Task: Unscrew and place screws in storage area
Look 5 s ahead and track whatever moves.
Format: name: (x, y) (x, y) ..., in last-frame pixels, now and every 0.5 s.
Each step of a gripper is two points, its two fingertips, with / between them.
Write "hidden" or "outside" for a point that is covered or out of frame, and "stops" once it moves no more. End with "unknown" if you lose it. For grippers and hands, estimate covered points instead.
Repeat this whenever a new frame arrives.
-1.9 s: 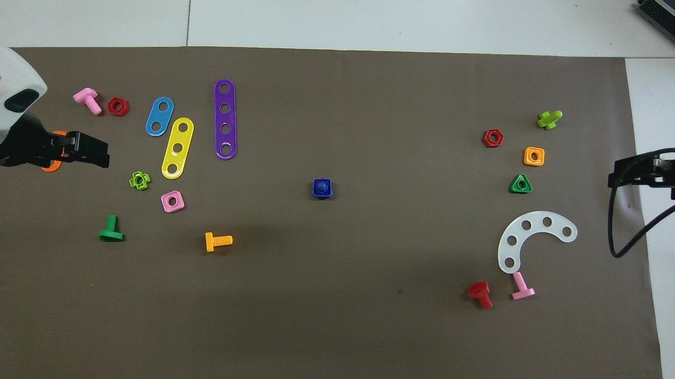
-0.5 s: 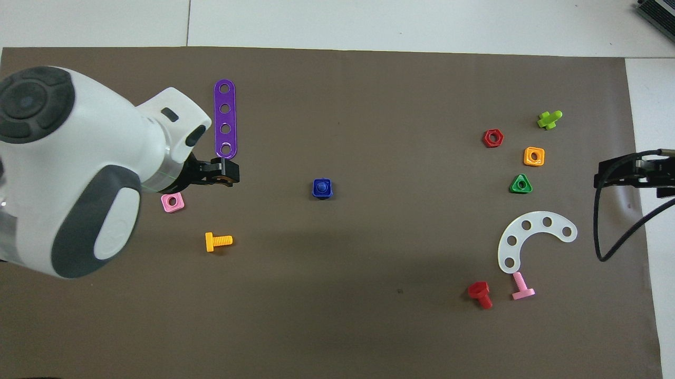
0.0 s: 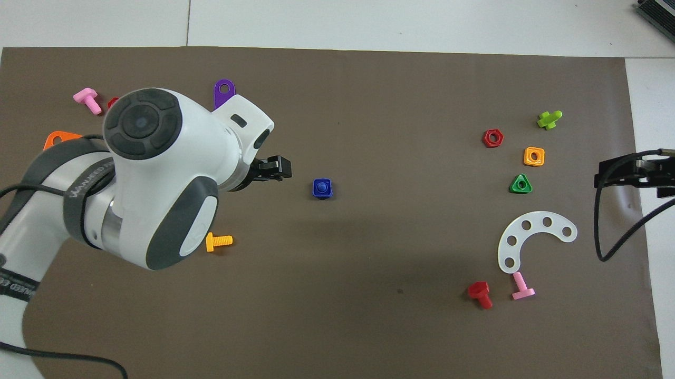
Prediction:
robot's left gripper: (302, 172)/(259, 177) (335, 172)/(298, 176) (332, 173)/(299, 175) (336, 182)/(305, 182) (334, 186)/(305, 185) (331, 187)/(308, 186) (329, 188)/(310, 187) (327, 187)/(309, 187) (328, 184)/(309, 184) (329, 183)/(311, 183) (325, 178)/(306, 179)

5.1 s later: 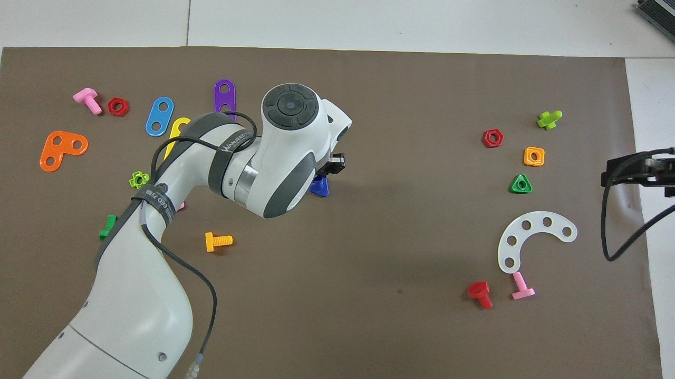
blue square nut: hidden (224, 162) (209, 171) (210, 188) stops
blue triangular-head screw: (321, 187) (321, 187) (321, 187) (321, 187) hidden hidden hidden hidden (425, 145) (446, 157) (485, 179)
robot's left gripper: (321, 171)/(302, 172) (266, 154)/(245, 154) (215, 175)/(196, 172) (218, 175)/(181, 168) (133, 141)/(84, 139) (90, 142)/(34, 142) (107, 147)/(53, 145) (90, 144)/(35, 146) (79, 143)/(23, 145) (61, 159)/outside (64, 159)/(4, 161)
robot's right gripper: (667, 189)/(607, 180) (655, 180)/(596, 172) (490, 154)/(440, 155) (366, 170)/(325, 169) (333, 176)/(295, 177) (334, 184)/(311, 185) (334, 187)/(315, 188) (327, 187)/(319, 188) (360, 157)/(352, 156) (482, 161)/(473, 160) (499, 182)/(492, 182)

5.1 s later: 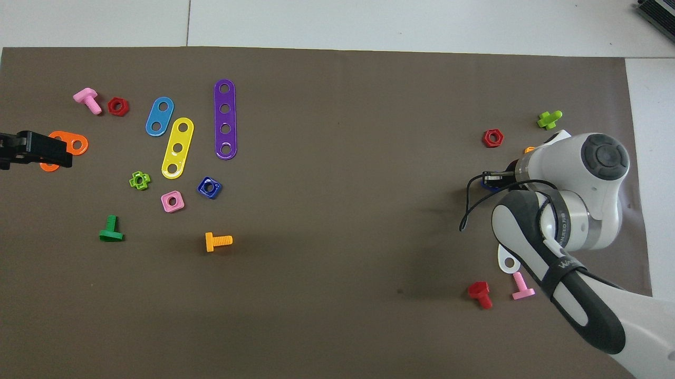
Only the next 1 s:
robot's right gripper: (499, 184)/(491, 183) (526, 162)/(490, 160) (618, 169)/(567, 161)

